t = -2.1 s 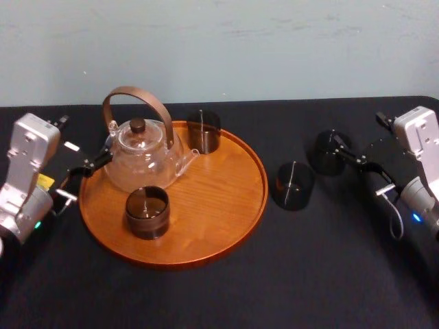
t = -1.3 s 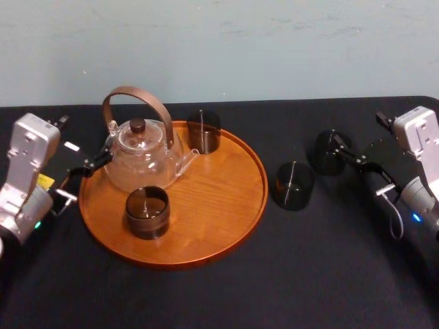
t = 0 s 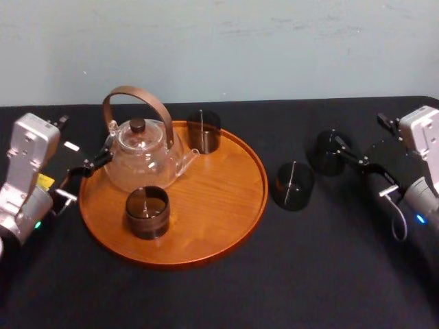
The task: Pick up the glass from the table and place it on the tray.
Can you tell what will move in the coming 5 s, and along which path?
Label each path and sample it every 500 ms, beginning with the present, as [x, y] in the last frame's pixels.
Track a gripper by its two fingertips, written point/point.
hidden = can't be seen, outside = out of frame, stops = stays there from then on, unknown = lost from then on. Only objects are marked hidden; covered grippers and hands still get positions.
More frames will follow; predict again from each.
robot's right gripper: [339, 134]/[379, 114] [329, 152]/[367, 129] [303, 177]/[339, 151] [292, 189]/[325, 167] [289, 196]/[322, 175] [292, 198]/[325, 178] [293, 195]/[325, 177] [288, 191]/[319, 173] [280, 186]/[311, 169] [276, 182]/[306, 166] [275, 181]/[304, 166]

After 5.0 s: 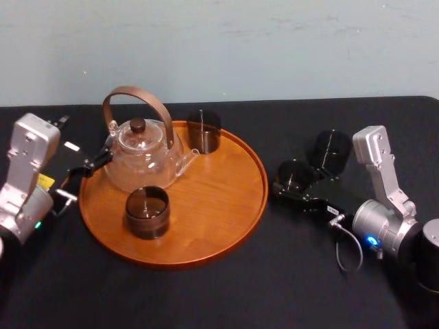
smoky gray glass: [294, 184] [294, 184] [294, 182] [274, 184] [255, 186] [238, 190] [226, 195] [213, 201] [204, 206] [202, 210] [202, 212]
robot's right gripper: [275, 181]/[304, 166] [276, 180]/[303, 166] [277, 179]/[303, 164] [269, 177]/[296, 160] [244, 182]/[271, 162] [215, 192]/[241, 170] [200, 197]/[226, 173] [190, 203]/[216, 179] [185, 208]/[210, 184] [184, 213]/[209, 189] [183, 216]/[208, 192]

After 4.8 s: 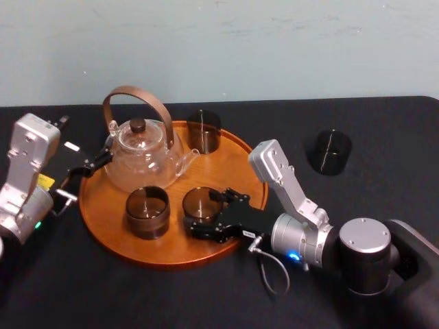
robot's right gripper: [184, 215]/[208, 191] [183, 216]/[208, 192] [183, 219]/[210, 193] [186, 215]/[214, 189] [192, 205]/[221, 177] [200, 200]/[229, 170] [247, 194]/[277, 168] [302, 187]/[334, 166] [333, 174]/[367, 158] [343, 156]/[376, 145] [349, 147]/[382, 138]

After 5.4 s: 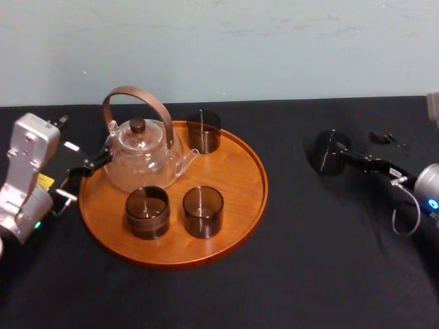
robot's right gripper: [339, 142]/[371, 132] [326, 138]/[358, 128] [319, 135]/[350, 125] [317, 139]/[348, 129] [318, 140]/[349, 131] [318, 137]/[349, 127] [318, 125]/[350, 113] [324, 127]/[356, 116] [329, 129]/[361, 119] [326, 134]/[357, 125] [320, 138]/[351, 129]

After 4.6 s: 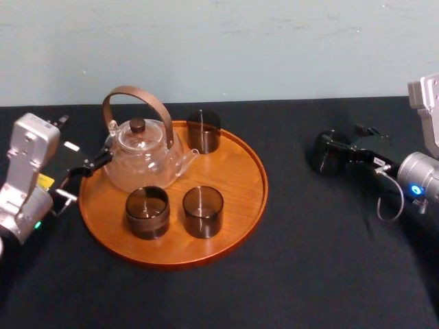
smoky gray glass: [331, 153] [331, 153] [329, 153] [327, 152] [324, 149] [321, 146] [307, 143] [276, 139] [248, 141] [239, 147] [236, 153]
robot's right gripper: [325, 134]/[356, 125] [319, 138]/[350, 129] [316, 142]/[347, 133] [314, 145]/[344, 135] [316, 144]/[343, 135] [312, 141]/[340, 132] [299, 133]/[327, 121] [265, 131]/[292, 116] [233, 133]/[259, 117] [222, 140]/[247, 124] [222, 147]/[247, 131]

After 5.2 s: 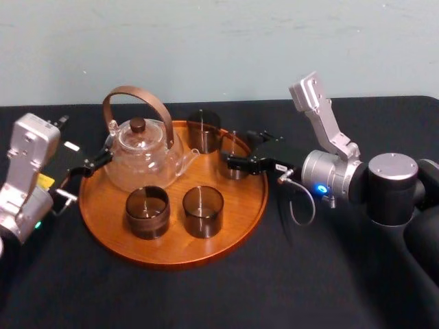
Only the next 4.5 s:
smoky gray glass: [236, 156] [236, 156] [234, 161] [232, 165] stops
robot's right gripper: [222, 149]/[247, 133] [222, 149]/[247, 133] [221, 150]/[249, 132] [225, 144]/[253, 126] [255, 128]/[284, 109] [306, 128]/[337, 113] [334, 135]/[366, 123] [342, 140]/[375, 129] stops

